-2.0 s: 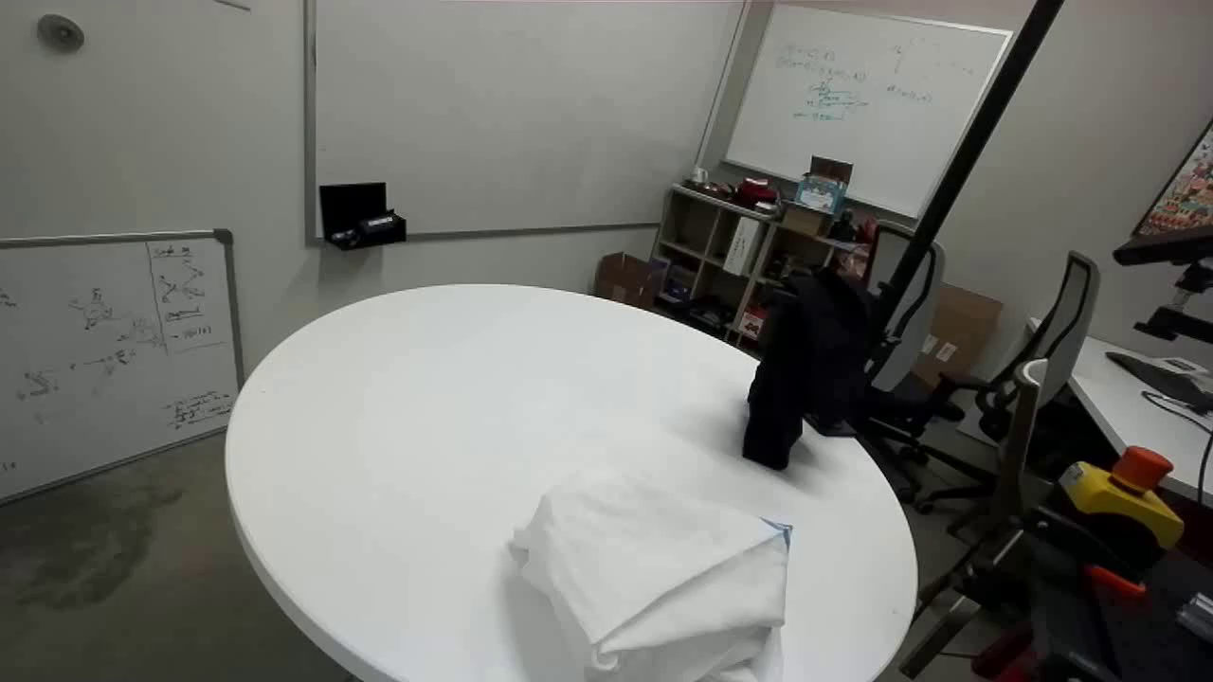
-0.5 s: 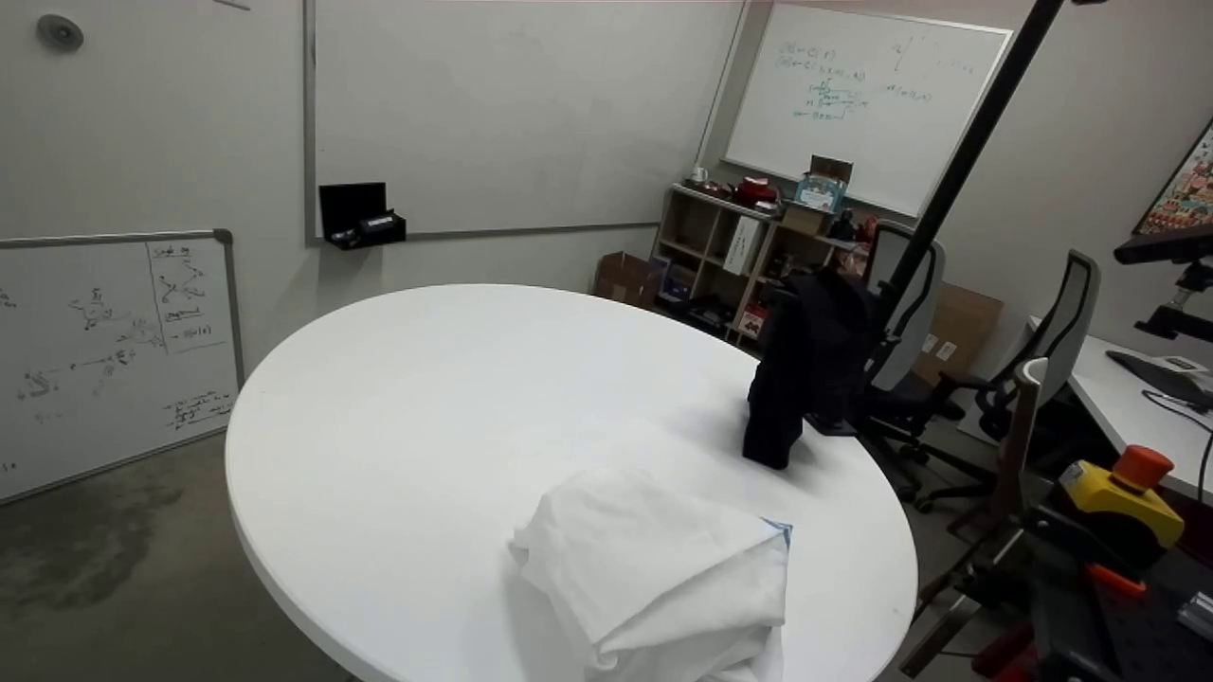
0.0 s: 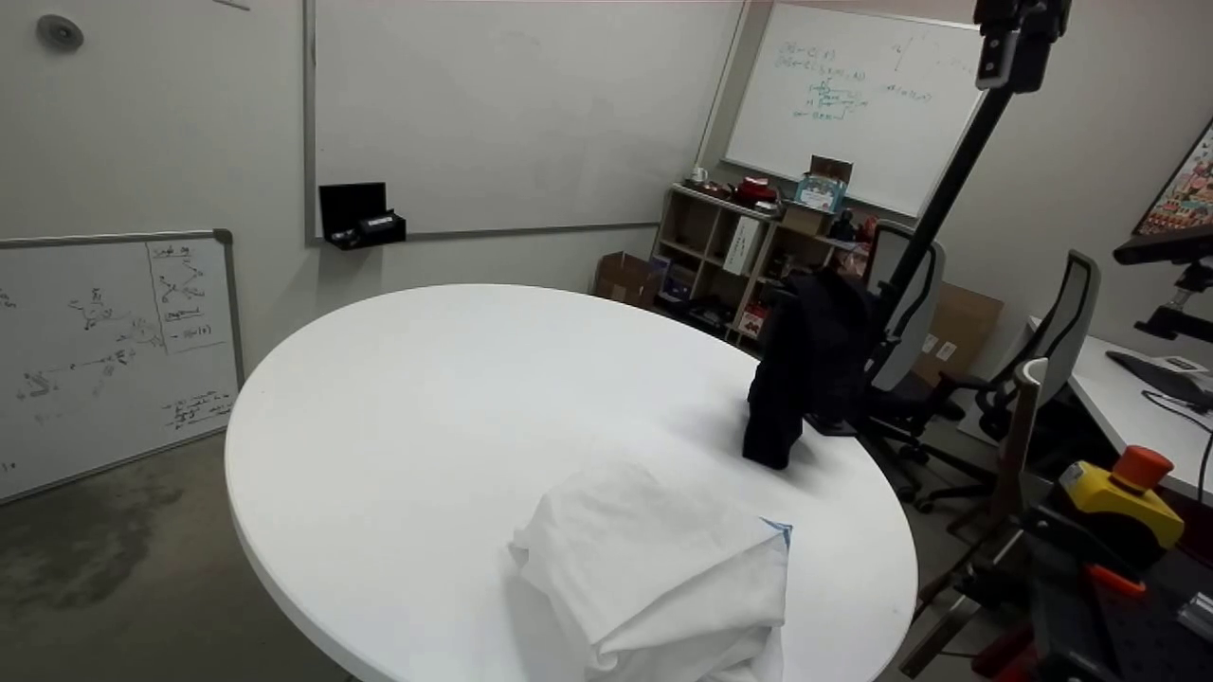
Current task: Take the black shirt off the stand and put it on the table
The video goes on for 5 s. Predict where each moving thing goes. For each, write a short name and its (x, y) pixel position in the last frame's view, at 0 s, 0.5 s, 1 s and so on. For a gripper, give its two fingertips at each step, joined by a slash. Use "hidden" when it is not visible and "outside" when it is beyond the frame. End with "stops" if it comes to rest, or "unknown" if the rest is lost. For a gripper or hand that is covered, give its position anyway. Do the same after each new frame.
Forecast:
black shirt: (807, 358) (807, 358) (807, 358) (807, 358) (807, 358) (807, 358) (808, 358) (809, 359) (808, 359) (803, 351) (793, 324)
gripper: (1023, 94)/(989, 92) (994, 123)/(947, 125) (990, 122)/(941, 126) (961, 145)/(915, 147) (897, 177)/(856, 180) (858, 235)/(816, 242) (846, 257)/(802, 266) (845, 275)/(801, 285) (836, 284)/(811, 290) (832, 284)/(825, 285) (837, 255)/(832, 256)

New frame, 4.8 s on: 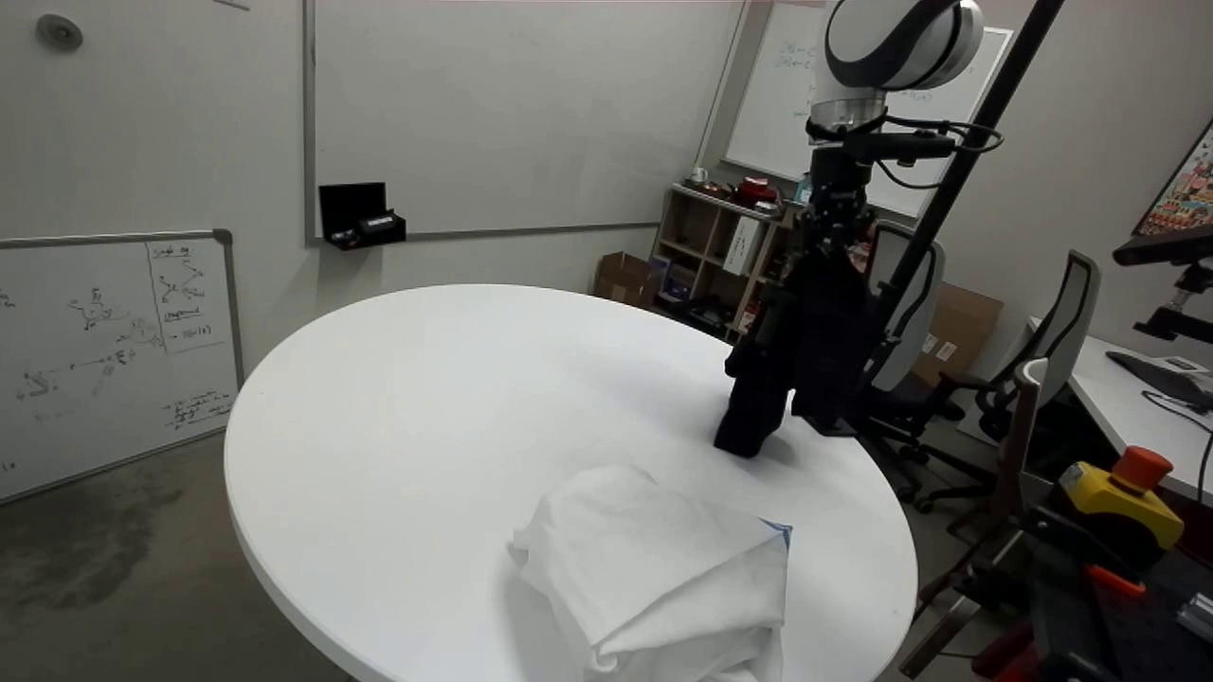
black shirt: (800, 345) (782, 292) (763, 239) (744, 205) (723, 245) (707, 286) (715, 331) (723, 377) (729, 398) (719, 400) (716, 414)
gripper: (834, 279)/(830, 280) (847, 197)/(843, 196) (841, 116)/(837, 114) (806, 90)/(803, 88) (776, 95)/(773, 93) (760, 177)/(756, 177) (761, 254)/(758, 255) (776, 297)/(773, 300) (778, 314)/(776, 317) (768, 315)/(766, 319) (749, 302)/(743, 312)

